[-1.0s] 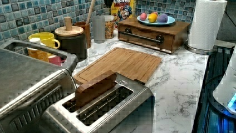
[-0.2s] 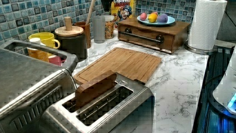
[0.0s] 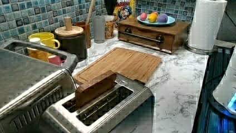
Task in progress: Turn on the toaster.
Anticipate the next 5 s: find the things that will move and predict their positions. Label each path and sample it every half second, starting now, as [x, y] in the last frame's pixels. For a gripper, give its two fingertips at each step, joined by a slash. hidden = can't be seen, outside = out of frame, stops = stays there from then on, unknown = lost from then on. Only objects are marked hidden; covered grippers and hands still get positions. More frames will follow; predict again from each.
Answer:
brown toast slice: [96, 94] [96, 94] [96, 94] [96, 94] [96, 94] [96, 95] [96, 96] [96, 98] [96, 103] [96, 105] [94, 107]
black robot gripper: [110, 15]/[111, 15] [116, 26]/[118, 25] [122, 40]/[123, 40] [139, 63]/[140, 61] [142, 66]/[143, 65] [138, 69]/[139, 68] [138, 77]/[139, 76] [139, 85]/[140, 84] [138, 94]/[139, 92] [137, 96]/[138, 95] [137, 99]/[138, 98]

